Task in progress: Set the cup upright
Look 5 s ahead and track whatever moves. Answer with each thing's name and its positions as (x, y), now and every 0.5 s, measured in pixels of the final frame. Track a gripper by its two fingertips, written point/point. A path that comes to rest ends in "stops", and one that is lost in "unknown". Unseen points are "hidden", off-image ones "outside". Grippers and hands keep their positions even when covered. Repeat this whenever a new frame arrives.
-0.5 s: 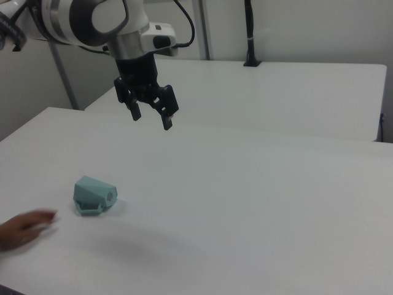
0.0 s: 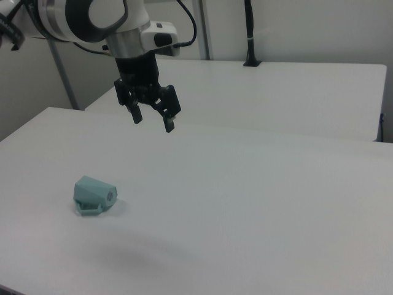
teal faceted mug: (95, 195) (95, 195) (95, 195) (95, 195) (95, 195) (95, 195) (95, 195) (95, 195) (95, 195) (95, 194) (98, 177)
gripper: (170, 128)/(141, 121) (152, 124)/(125, 118) (100, 109)/(81, 113) (70, 129)/(61, 140) (61, 147)/(56, 161) (66, 162)/(62, 177) (79, 169)/(74, 184) (88, 179)/(84, 193) (92, 180)/(92, 183) (93, 180)/(92, 183) (91, 171)/(91, 172)

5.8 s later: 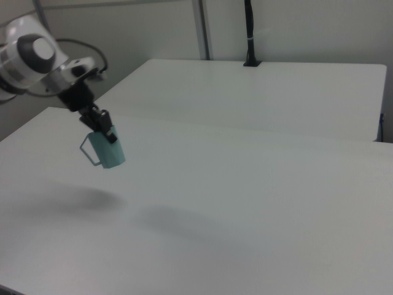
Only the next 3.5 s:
teal faceted mug: (105, 147) (136, 156) (152, 169) (155, 185) (158, 190) (160, 194) stops
gripper: (113, 140)/(113, 140) (151, 149)/(150, 148) (168, 168)/(167, 167) (168, 187)/(167, 186) (172, 194)/(171, 193) (175, 195)/(170, 191) (178, 195)/(167, 186) (170, 155)/(149, 143)

